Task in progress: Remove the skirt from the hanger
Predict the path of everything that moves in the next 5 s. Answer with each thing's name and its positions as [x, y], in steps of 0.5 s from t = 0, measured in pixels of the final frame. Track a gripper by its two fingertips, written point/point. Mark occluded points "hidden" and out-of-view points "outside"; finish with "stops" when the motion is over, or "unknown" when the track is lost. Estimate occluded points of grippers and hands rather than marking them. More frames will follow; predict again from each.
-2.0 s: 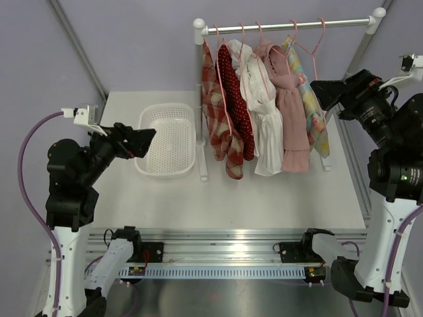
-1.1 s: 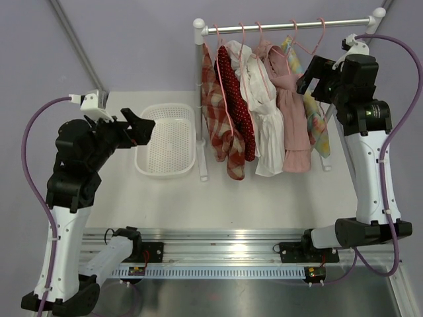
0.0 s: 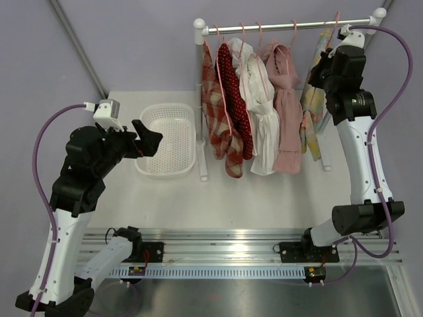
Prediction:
pastel floral skirt: [315, 99] [314, 86] [322, 121] [318, 141] [315, 142] [313, 142] [305, 155] [249, 153] [133, 108] [133, 86] [173, 107]
pink wire hanger: [324, 66] [335, 53] [347, 90] [343, 112] [340, 114] [339, 112] [339, 111] [342, 113] [343, 117] [332, 106] [329, 93]
robot's left gripper: [137, 134]/[161, 134] [154, 136]/[177, 141] [246, 161]/[267, 184] [288, 174]/[310, 202] [297, 179]/[315, 203] [316, 184]/[316, 184] [284, 201]/[285, 201] [238, 155]/[238, 155] [75, 32]/[76, 32] [127, 35]/[127, 35] [148, 84]/[148, 84]
robot's right gripper: [315, 70]/[315, 70] [323, 61]/[323, 61] [342, 96]/[342, 96] [328, 115]/[328, 115] [327, 114]/[327, 114] [324, 115]/[324, 115] [321, 114]/[321, 114] [336, 115]/[336, 115] [340, 118]/[340, 118] [325, 105]/[325, 105] [327, 104]/[327, 104]

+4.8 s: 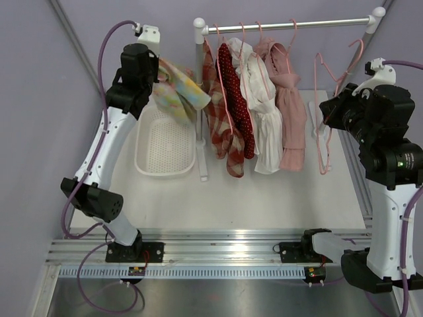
pastel floral skirt: [178, 91] [167, 126] [161, 138] stops
dusty pink skirt: [286, 104] [286, 105] [286, 105] [286, 104] [286, 106] [286, 106] [286, 106] [285, 102] [286, 101] [292, 111] [293, 115]
pink wire hanger: [329, 101] [329, 84] [329, 75] [329, 71] [325, 69] [324, 69] [323, 68] [322, 67] [322, 67] [324, 68] [326, 68]
pink wire hanger: [288, 71] [288, 71] [288, 71] [288, 71] [288, 71] [288, 71] [288, 71] [290, 67] [295, 66] [304, 74] [307, 77]
robot's left gripper: [147, 64]/[147, 64] [142, 109]/[167, 109] [174, 144]/[198, 146] [186, 172]/[209, 176] [186, 172]/[209, 176] [187, 171]/[210, 175] [188, 171]/[211, 175] [188, 171]/[211, 175] [210, 153]/[236, 162] [268, 110]/[296, 130] [288, 148]/[306, 163]
robot's right gripper: [324, 105]/[324, 105] [326, 95]/[326, 95] [319, 66]/[319, 66] [310, 79]/[336, 85] [345, 46]/[376, 58] [296, 52]/[315, 61] [282, 55]/[298, 62] [286, 57]/[286, 57] [292, 48]/[292, 48] [303, 64]/[303, 64] [304, 66]/[304, 66]

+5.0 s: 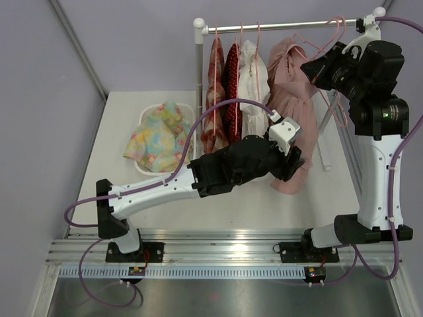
dusty pink skirt: [293, 115] [293, 119] [285, 151] [307, 155] [307, 132] [300, 114] [297, 119] [298, 133] [299, 137] stops
pink wire hanger: [307, 77] [306, 84] [307, 101] [317, 108] [317, 87] [316, 67] [315, 69] [311, 81] [306, 87] stops
robot's left gripper: [291, 149]/[303, 160] [302, 179]/[302, 179] [288, 223]/[288, 223] [344, 206]/[344, 206] [325, 238]/[325, 238] [290, 297]/[290, 297] [281, 225]/[296, 259] [256, 111]/[273, 141] [288, 129]/[301, 155] [275, 112]/[287, 143] [288, 119]/[295, 134]
robot's right gripper: [304, 66]/[304, 66] [304, 72]/[304, 72] [304, 90]/[304, 90] [321, 92]/[321, 92] [316, 83]/[316, 83] [322, 40]/[322, 40] [319, 59]/[319, 59] [308, 67]/[308, 67] [304, 72]/[304, 72] [302, 76]/[302, 76] [302, 75]/[302, 75]

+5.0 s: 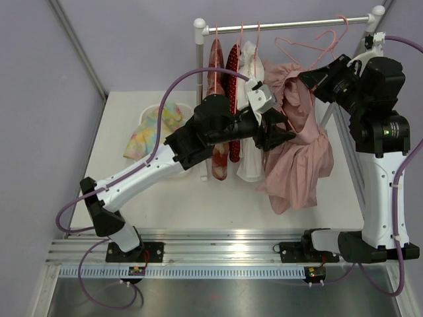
dusty pink skirt: [297, 139] [295, 142] [295, 141] [295, 139] [296, 138] [298, 149] [291, 153] [282, 153] [281, 162] [224, 199] [176, 199]
pink wire hanger: [305, 89] [302, 94] [303, 93] [302, 91] [302, 90] [304, 96] [304, 98] [303, 98] [318, 113] [308, 80] [300, 67]
robot's left gripper: [288, 119]/[295, 134] [299, 125]/[302, 135] [285, 117]/[291, 133] [291, 124]/[293, 137] [304, 140]/[304, 144] [323, 143]/[323, 143] [322, 188]/[322, 188] [293, 173]/[293, 173] [288, 120]/[288, 120] [237, 184]/[237, 184] [174, 142]/[175, 142]
robot's right gripper: [302, 75]/[302, 75] [298, 80]/[298, 80] [299, 78]/[299, 78] [299, 77]/[299, 77] [299, 76]/[299, 76] [297, 79]/[297, 79] [295, 85]/[295, 85] [297, 86]/[297, 86] [316, 95]/[316, 95] [306, 56]/[306, 56] [299, 58]/[299, 58]

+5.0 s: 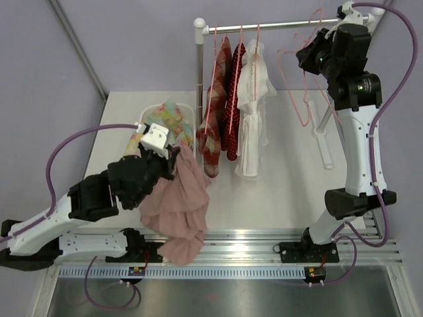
dusty pink skirt: [177, 202] [167, 152] [161, 131] stops
white ruffled skirt: [253, 108] [257, 110] [260, 109] [260, 105] [263, 108] [260, 107] [260, 105] [265, 107] [268, 118] [268, 124] [268, 126]
pink wire hanger: [255, 73] [258, 74] [260, 73] [261, 71] [263, 72] [260, 72] [263, 68] [272, 70] [279, 84] [281, 90] [280, 92]
robot's left gripper: [178, 148]/[178, 148] [140, 58]/[141, 58] [142, 91]/[142, 91] [153, 129]/[176, 127] [167, 170]/[188, 170] [171, 164]/[191, 164] [176, 159]/[197, 161] [216, 113]/[238, 131] [250, 110]/[267, 136] [263, 96]/[277, 123] [276, 117]/[281, 131]
robot's right gripper: [300, 54]/[300, 54] [290, 62]/[307, 68] [301, 72]/[326, 81] [296, 44]/[319, 47] [257, 64]/[273, 68] [251, 78]/[255, 79] [255, 72]/[255, 72] [265, 69]/[265, 69] [271, 85]/[271, 85] [272, 91]/[272, 91] [272, 91]/[272, 91]

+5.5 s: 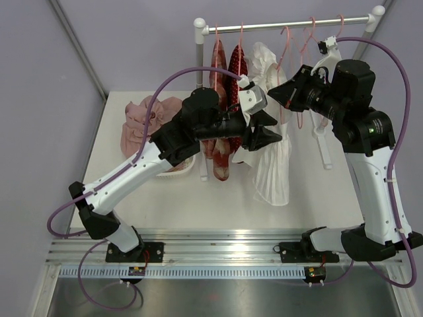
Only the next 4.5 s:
white ruffled skirt: [267, 126] [271, 127] [270, 124] [265, 105] [269, 99] [275, 102] [279, 107] [252, 95] [176, 74] [112, 72]
pink wire hanger: [280, 92] [280, 92] [279, 88] [276, 80] [289, 90] [306, 105] [320, 133] [334, 157] [333, 163] [313, 153]
robot's left gripper: [278, 124]/[282, 137] [279, 131]/[281, 136] [283, 138]/[283, 138] [289, 182]/[289, 182] [274, 161]/[280, 171] [253, 126]/[274, 148] [275, 117]/[291, 133] [265, 96]/[266, 96] [176, 36]/[176, 36] [131, 25]/[131, 25]
robot's right gripper: [271, 92]/[271, 92] [271, 92]/[271, 92] [271, 92]/[271, 92] [269, 78]/[269, 78] [274, 84]/[274, 84] [297, 104]/[297, 104] [312, 126]/[312, 126] [316, 157]/[316, 157] [327, 172]/[327, 172] [305, 151]/[305, 151]

